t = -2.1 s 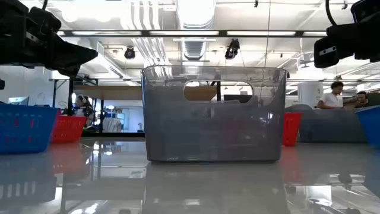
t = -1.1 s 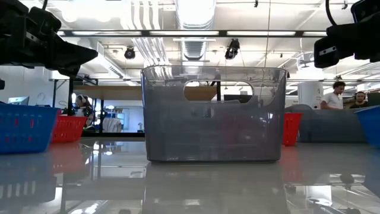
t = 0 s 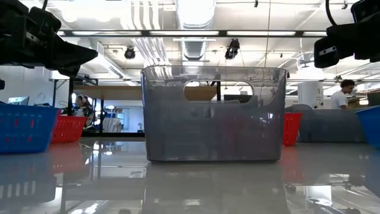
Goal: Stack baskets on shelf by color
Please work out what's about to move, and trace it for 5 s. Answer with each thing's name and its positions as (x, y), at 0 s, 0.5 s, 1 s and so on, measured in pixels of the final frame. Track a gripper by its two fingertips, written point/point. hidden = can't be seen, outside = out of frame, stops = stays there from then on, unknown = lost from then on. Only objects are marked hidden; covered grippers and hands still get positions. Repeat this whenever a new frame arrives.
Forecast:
blue slotted basket: (21, 128) (21, 128) (21, 128) (21, 128) (21, 128) (21, 128) (21, 128) (20, 129) (32, 114) (61, 87) (88, 77)
robot's left gripper: (97, 63)/(96, 63) (97, 63)/(96, 63) (97, 63)/(96, 63) (92, 9)/(92, 8) (129, 42)/(129, 42) (103, 62)/(103, 62) (40, 71)/(42, 68) (15, 109)/(18, 113) (26, 122)/(26, 122) outside (137, 39)/(137, 39)

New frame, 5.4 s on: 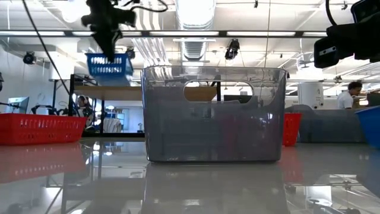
blue slotted basket: (110, 68) (106, 72) (103, 75) stops
robot's left gripper: (110, 61)/(110, 61) (98, 70)/(98, 70) (98, 73)/(96, 74) (104, 53)/(103, 54) (106, 46)/(103, 45) (58, 73)/(54, 73) (22, 106)/(23, 112) (40, 112)/(42, 113) (36, 99)/(35, 98) (24, 105)/(7, 107) (32, 125)/(29, 126)

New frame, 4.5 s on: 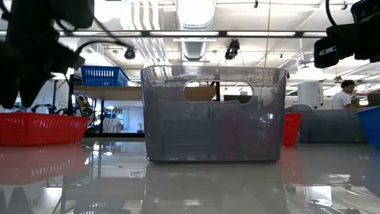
red slotted basket: (40, 129) (32, 129) (111, 61) (150, 41) (148, 64) (146, 74) (145, 75) stops
translucent gray bin: (214, 114) (214, 114) (214, 114) (214, 114) (214, 114) (214, 114) (214, 114) (214, 114) (214, 114) (214, 114) (214, 102)
robot's left gripper: (24, 105)/(7, 107) (32, 125)/(29, 126) (128, 34)/(128, 34) (172, 23)/(172, 23) (159, 56)/(159, 56) (158, 69)/(158, 69) (156, 70)/(156, 71) (154, 69)/(154, 70) (150, 42)/(150, 41) outside (231, 48)/(233, 37)

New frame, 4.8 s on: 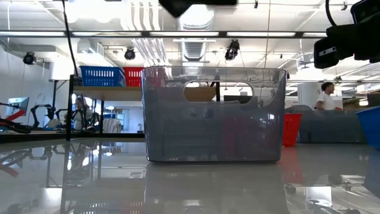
translucent gray bin: (214, 114) (214, 85) (214, 56) (212, 29) (199, 22) (188, 60) (190, 67) (188, 71) (186, 72) stops
robot's left gripper: (233, 7)/outside (219, 95)/(227, 85) (207, 104)/(207, 104) outside (201, 17)/(201, 17) (187, 51)/(187, 51) (187, 65)/(187, 65) (185, 69)/(185, 69) (182, 72)/(182, 72) (185, 65)/(185, 66) (195, 34)/(196, 32)

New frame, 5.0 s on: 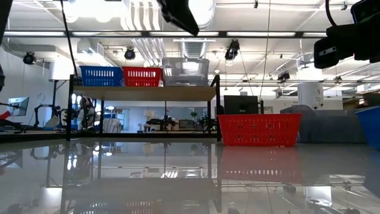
red slotted basket: (259, 130) (259, 130) (259, 130) (259, 130) (259, 130) (259, 130) (249, 130) (208, 128) (147, 128) (122, 130) (122, 130)
robot's left gripper: (195, 34)/(196, 32) (225, 9)/outside outside outside (201, 18)/(203, 12) (198, 26)/(201, 20) (197, 25)/(199, 20) outside outside outside outside
robot's right gripper: (331, 37)/(331, 37) (331, 37)/(331, 37) (330, 24)/(330, 24) (317, 10)/(317, 10) (304, 68)/(304, 68) (307, 94)/(292, 94) (291, 121)/(288, 120) (204, 99)/(204, 99) (123, 99)/(123, 99) (173, 69)/(171, 71) (256, 69)/(254, 70)

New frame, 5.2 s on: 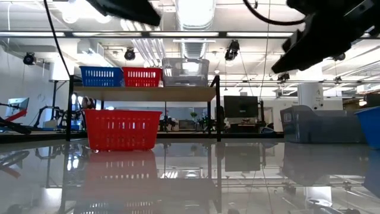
red slotted basket: (122, 130) (122, 130) (125, 107) (134, 64) (143, 25) (145, 55) (144, 58) (142, 62) (141, 64) (143, 62) (142, 68)
robot's left gripper: (159, 25)/(160, 21) (133, 96)/(134, 92) (125, 130)/(125, 132) (130, 47)/(130, 47) (136, 18)/(136, 18) (146, 50)/(146, 50) (143, 56)/(143, 56) (143, 55)/(142, 56) (142, 54)/(142, 55) (140, 57)/(140, 57) (137, 57)/(137, 57)
robot's right gripper: (275, 65)/(273, 66) (275, 79)/(273, 80) (271, 96)/(269, 96) (266, 94)/(265, 95) (266, 94)/(265, 95) stops

